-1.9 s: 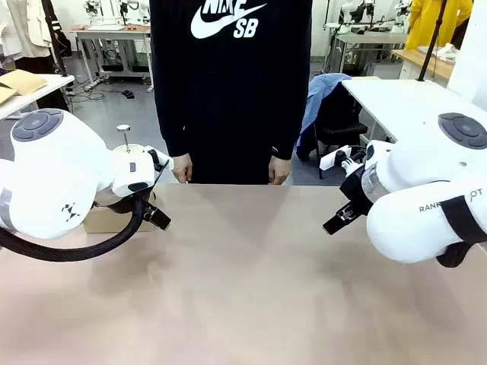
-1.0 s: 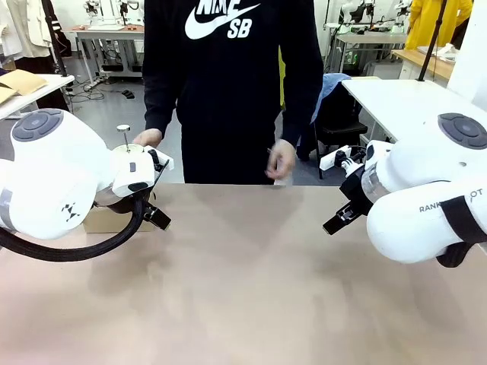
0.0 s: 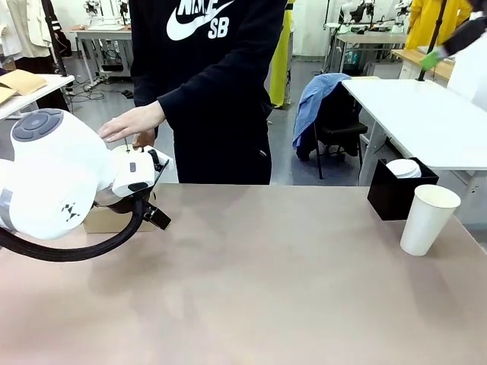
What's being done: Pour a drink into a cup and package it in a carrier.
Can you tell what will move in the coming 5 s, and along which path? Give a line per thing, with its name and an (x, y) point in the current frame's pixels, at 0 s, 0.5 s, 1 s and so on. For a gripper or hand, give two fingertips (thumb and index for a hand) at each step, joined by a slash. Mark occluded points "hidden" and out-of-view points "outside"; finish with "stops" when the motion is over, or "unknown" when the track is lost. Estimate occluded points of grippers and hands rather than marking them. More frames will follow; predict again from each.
glass French press: (132, 169) (132, 169) (132, 169) (132, 169) (132, 169) (132, 169) (132, 169) (132, 169) (152, 161) (186, 116) (174, 94)
tall white paper cup: (428, 220) (428, 220) (428, 220) (428, 220) (428, 220) (428, 220) (428, 220) (428, 220) (426, 219) (425, 218) (427, 209)
right gripper: (422, 65)/(428, 50) (472, 90)/(459, 77) (466, 100)/(453, 85) outside (472, 215)/(468, 192) (464, 222)/(460, 198) (450, 227)/(449, 205) (438, 229)/(440, 208) (420, 224)/(428, 208) (414, 222)/(425, 209) (416, 214)/(426, 202)
hand on the left: (135, 145)/(137, 152) (135, 145)/(137, 152) (135, 145)/(137, 152) (135, 145)/(137, 152) (135, 145)/(137, 152) (136, 146)/(138, 153) outside outside (154, 137)/(151, 147) (180, 87)/(175, 97) (164, 67)/(159, 79)
hand on the right: (114, 125)/(98, 135) (111, 119)/(99, 135) (108, 115)/(97, 134) (107, 115)/(98, 135) (108, 119)/(99, 137) (109, 124)/(102, 141) (111, 130)/(105, 144) (113, 133)/(106, 144) (135, 116)/(122, 132) (190, 82)/(177, 81) (181, 58)/(167, 53)

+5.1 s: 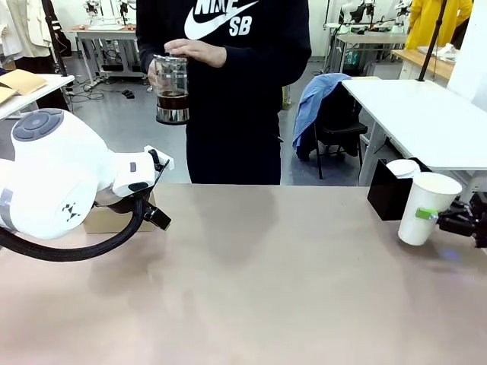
glass French press: (172, 90) (179, 96) (185, 101) (204, 105) (230, 108) (245, 112) (247, 119) (248, 126) (250, 127) (253, 126) (255, 126)
tall white paper cup: (427, 208) (374, 187) (322, 167) (286, 162) (284, 167) stops
right gripper: (416, 212)/(426, 200) (362, 191)/(373, 180) (307, 169)/(319, 160) (271, 163)/(283, 155) (269, 169)/(282, 160) stops
hand on the left: (161, 63)/(156, 75) (168, 68)/(163, 80) (175, 72)/(171, 85) (195, 73)/(190, 88) (219, 76)/(216, 92) (235, 84)/(232, 97) (247, 93)/(242, 102) (259, 102)/(251, 106) (266, 100)/(259, 105) (268, 100)/(263, 105) (271, 99)/(267, 105)
hand on the right: (179, 53)/(164, 47) (186, 58)/(171, 54) (192, 64)/(178, 60) (213, 68)/(200, 64) (242, 71)/(229, 68) (257, 77)/(246, 78) (265, 89)/(265, 96) (273, 102)/(283, 115) (275, 105)/(291, 120) (276, 106)/(292, 122) (277, 107)/(294, 123)

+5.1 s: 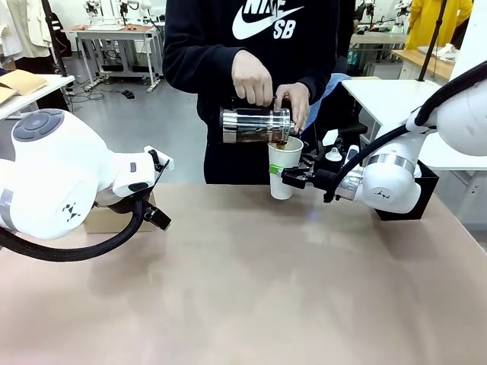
glass French press: (256, 125) (254, 134) (217, 142) (151, 161) (131, 169) stops
white plastic lid: (403, 168) (403, 168) (403, 168) (403, 168) (403, 168) (403, 168) (403, 168) (403, 168) hidden (284, 143) (286, 145)
hand on the left: (272, 99)/(268, 105) (247, 100)/(242, 115) (206, 112)/(203, 128) (158, 130)/(154, 140) (142, 144)/(144, 151) (151, 153)/(153, 159) (197, 181)/(191, 185) (235, 177)/(232, 183) (261, 167)/(267, 184) (267, 158)/(275, 195) (270, 154)/(278, 194)
hand on the right: (277, 107)/(294, 123) (260, 95)/(274, 103) (216, 103)/(210, 102) (155, 126)/(140, 129) (152, 134)/(142, 139) (201, 132)/(203, 139) outside (387, 147)/(402, 149) (372, 157)/(382, 167) (288, 138)/(292, 151) (267, 137)/(275, 148)

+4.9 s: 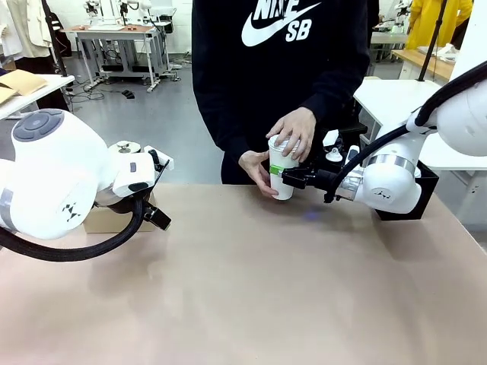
glass French press: (131, 169) (131, 169) (131, 169) (131, 169) (131, 169) (131, 169) (152, 162) (205, 146) (259, 130) (328, 115) (384, 108)
tall white paper cup: (284, 167) (285, 168) (285, 168) (285, 169) (285, 169) (285, 169) (292, 154) (309, 116) (327, 79) (337, 56) (337, 56)
white plastic lid: (285, 144) (287, 145) (287, 145) (287, 146) (287, 146) (286, 146) (294, 127) (314, 81) (334, 34) (345, 6) (345, 6)
right gripper: (269, 169)/(282, 160) (270, 169)/(282, 160) (270, 169)/(282, 160) (270, 170)/(282, 160) (270, 170)/(282, 160) (270, 170)/(282, 160) (277, 154)/(289, 146) (293, 114)/(305, 108) (310, 75)/(321, 71) (320, 51)/(330, 49) (320, 51)/(330, 49)
hand on the left: (269, 154)/(278, 194) (270, 154)/(279, 192) (269, 154)/(279, 192) (269, 154)/(276, 196) (216, 149)/(221, 178) (162, 144)/(167, 161) (149, 135)/(153, 145) (200, 121)/(201, 133) (250, 107)/(248, 121) (313, 96)/(310, 114) (375, 103)/(372, 113)
hand on the right: (267, 136)/(275, 146) (267, 141)/(275, 157) (265, 141)/(269, 158) (263, 137)/(269, 154) outside outside outside outside outside (309, 138)/(311, 143) outside

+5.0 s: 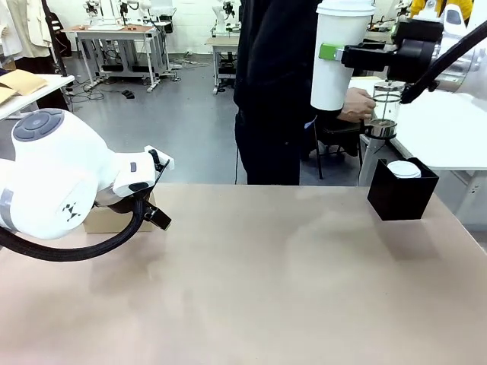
glass French press: (384, 108) (387, 83) (393, 68) (413, 69) (429, 78) (436, 86) (439, 91) stops
cardboard cup carrier: (117, 204) (117, 204) (117, 204) (117, 204) (117, 204) (118, 204) (118, 204) (118, 202) (135, 203) (198, 225) (232, 241)
white lidded cup: hidden (92, 194) (92, 194) (92, 194) (92, 194) (93, 193) (94, 192) (94, 190) (111, 191) (174, 212) (209, 227)
left gripper: (167, 227)/(137, 214) (142, 190)/(108, 181) (123, 150)/(85, 147) (122, 145)/(83, 145) (123, 157)/(90, 156) (117, 161)/(98, 161) (111, 161)/(106, 161) (113, 159)/(109, 159) (129, 158)/(125, 158) (194, 175)/(189, 175) (232, 189)/(228, 189)
hand on the left: (375, 103)/(372, 113) (378, 82)/(375, 90) outside outside outside outside outside outside outside outside outside
hand on the right: outside outside outside outside outside outside (391, 113)/(388, 122) (353, 138)/(357, 146) (360, 137)/(364, 142) (356, 131)/(361, 136) (351, 124)/(355, 129)

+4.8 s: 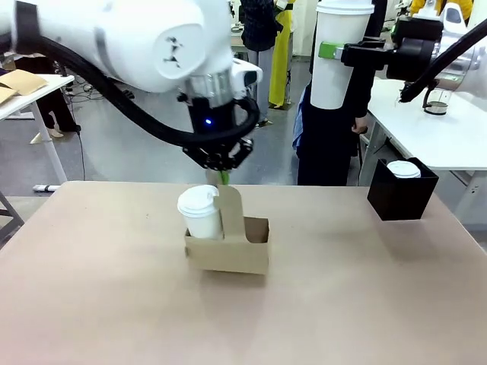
tall white paper cup: (337, 55) (337, 55) (337, 57) (337, 70) (336, 83) (320, 110) (300, 139) (292, 166) (284, 194) (277, 213) (275, 229)
white plastic lid: (345, 5) (345, 5) (345, 8) (344, 23) (343, 39) (325, 69) (303, 103) (295, 132) (288, 161) (280, 181) (277, 198)
cardboard cup carrier: (228, 238) (238, 246) (246, 252) stops
white lidded cup: (205, 224) (215, 232) (224, 239) (225, 237) stops
left gripper: (226, 184)/(221, 184) (242, 197)/(237, 197) (251, 204)/(243, 203) (233, 186)/(213, 183) (215, 168)/(183, 162) (184, 167)/(154, 155) (149, 170)/(126, 152) (141, 177)/(124, 153) (132, 184)/(121, 155) stops
right gripper: (319, 49)/(330, 47) (319, 49)/(330, 47) (320, 52)/(330, 50) (323, 65)/(331, 62) (327, 78)/(333, 74) (312, 108)/(317, 100) (293, 143)/(297, 129) (286, 172)/(288, 157) (280, 201)/(279, 184) (275, 221)/(272, 202) (273, 236)/(270, 217)
hand on the left: outside outside (328, 127)/(322, 130) (301, 123)/(295, 125) (273, 119)/(269, 121) (246, 120)/(242, 122) (218, 122)/(215, 125) (218, 130)/(214, 134) (218, 139)/(214, 143) (230, 148)/(227, 153) (222, 170)/(218, 175)
hand on the right: (354, 129)/(358, 133) (347, 118)/(350, 122) (341, 109)/(342, 113) outside outside outside outside outside (294, 148)/(297, 152) (305, 152)/(307, 157) (301, 160)/(304, 164)

